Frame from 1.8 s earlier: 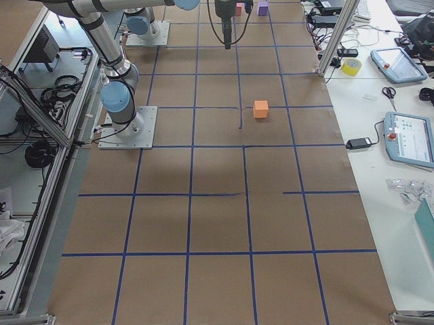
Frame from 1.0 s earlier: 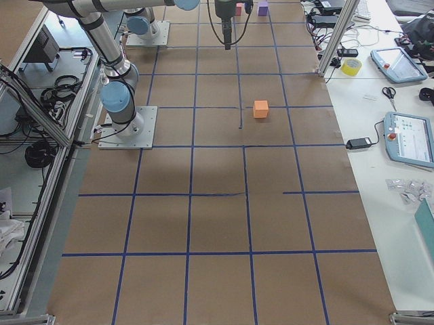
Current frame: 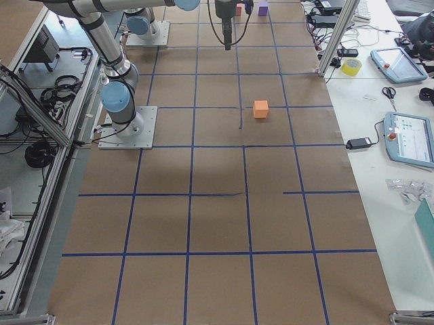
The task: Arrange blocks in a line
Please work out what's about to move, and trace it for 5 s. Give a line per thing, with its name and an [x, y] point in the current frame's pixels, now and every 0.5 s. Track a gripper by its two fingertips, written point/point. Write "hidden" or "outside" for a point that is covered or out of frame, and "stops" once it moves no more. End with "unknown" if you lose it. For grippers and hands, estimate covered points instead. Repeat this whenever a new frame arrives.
orange cube: [260, 109] [260, 109] [260, 109] [260, 109] [260, 109] [260, 109] [260, 109] [260, 109] [261, 106] [261, 101] [261, 95]
robot's right gripper: [227, 37]/[228, 50] [227, 39]/[228, 53] [229, 50]/[230, 63] [243, 62]/[245, 75] [259, 80]/[262, 92] [264, 96]/[267, 109] [264, 101]/[265, 114] [263, 103]/[264, 116] [262, 105]/[263, 117] [263, 105]/[264, 113] [262, 91]/[263, 99]

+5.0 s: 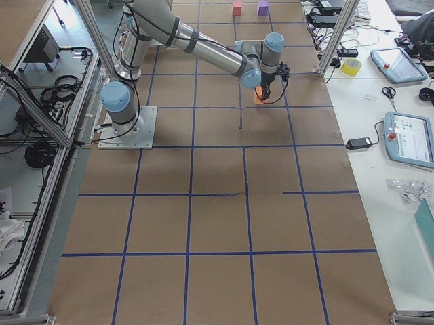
orange cube: [261, 95] [259, 79] [258, 67] stops
robot's left gripper: outside outside outside outside outside outside outside outside [253, 10]/[255, 18] [261, 36]/[263, 44] [261, 51]/[263, 59]
robot's right gripper: [262, 92]/[263, 100] [261, 70]/[263, 78] [259, 64]/[260, 71] [256, 63]/[256, 70] [256, 62]/[256, 70] [256, 54]/[257, 64] [254, 46]/[257, 57] [240, 49]/[243, 61] [236, 46]/[239, 59] stops

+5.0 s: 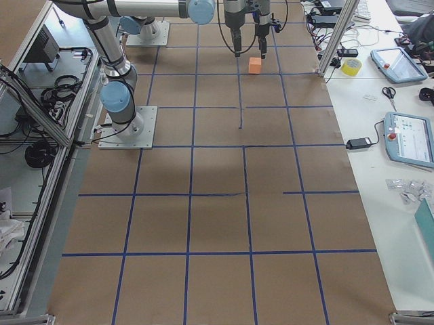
orange cube: [255, 66] [255, 66] [259, 50] [264, 33] [264, 16] [258, 0] hidden hidden hidden hidden hidden
robot's left gripper: [261, 50]/[263, 58] [258, 60]/[260, 68] [258, 64]/[260, 70] [267, 43]/[268, 48] [267, 11]/[270, 14] outside/[261, 3] [256, 2]/[257, 5] [253, 2]/[254, 5] [251, 5]/[252, 8] [250, 8]/[251, 11] [250, 9]/[251, 12]

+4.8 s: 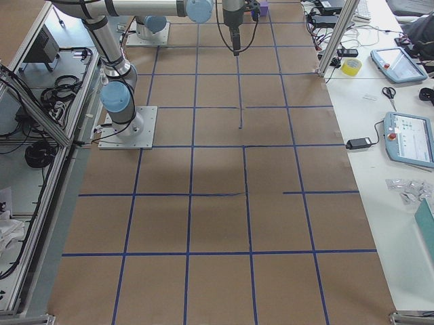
robot's left gripper: [250, 9]/[251, 12] [250, 9]/[251, 12] [248, 9]/[249, 12] [248, 9]/[249, 12] [249, 9]/[249, 13] [249, 10]/[249, 13] [248, 9]/[249, 14] [251, 3]/[251, 9] outside outside outside

